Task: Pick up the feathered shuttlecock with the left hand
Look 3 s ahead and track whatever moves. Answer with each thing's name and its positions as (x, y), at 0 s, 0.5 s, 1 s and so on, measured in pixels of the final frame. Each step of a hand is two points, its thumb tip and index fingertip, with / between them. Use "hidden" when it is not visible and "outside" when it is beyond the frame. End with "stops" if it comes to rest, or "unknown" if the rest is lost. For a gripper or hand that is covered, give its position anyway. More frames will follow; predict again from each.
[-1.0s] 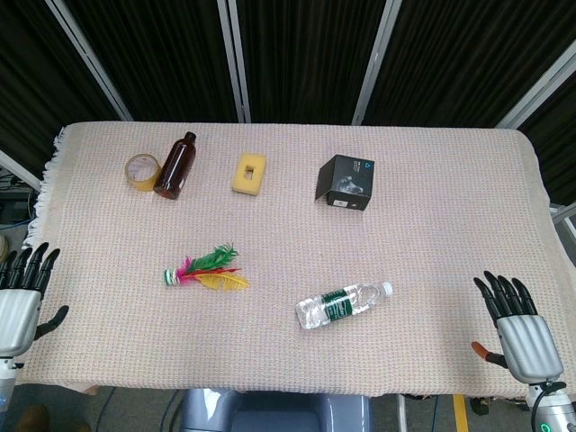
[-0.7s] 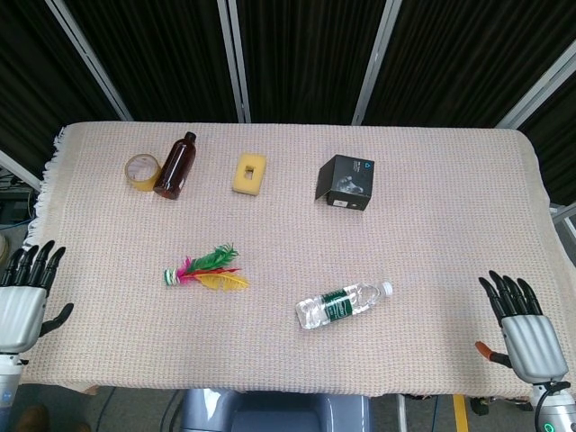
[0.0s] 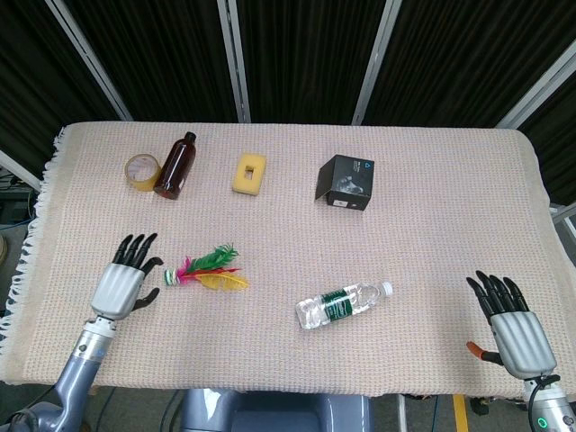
colorful feathered shuttlecock: (207, 270) (207, 270) (207, 270) (202, 274) (176, 274) (145, 270) (145, 270)
left robot hand: (157, 290)/(162, 263) (211, 287)/(215, 266) (221, 282)/(227, 266) (219, 280)/(220, 270) (181, 286)/(182, 277) (121, 303)/(116, 277) (99, 319)/(88, 266)
right robot hand: (468, 344)/(468, 278) (474, 345)/(476, 278) (479, 346)/(482, 279) (481, 345)/(484, 279) (478, 345)/(480, 279) (472, 345)/(471, 280) (469, 345)/(467, 281)

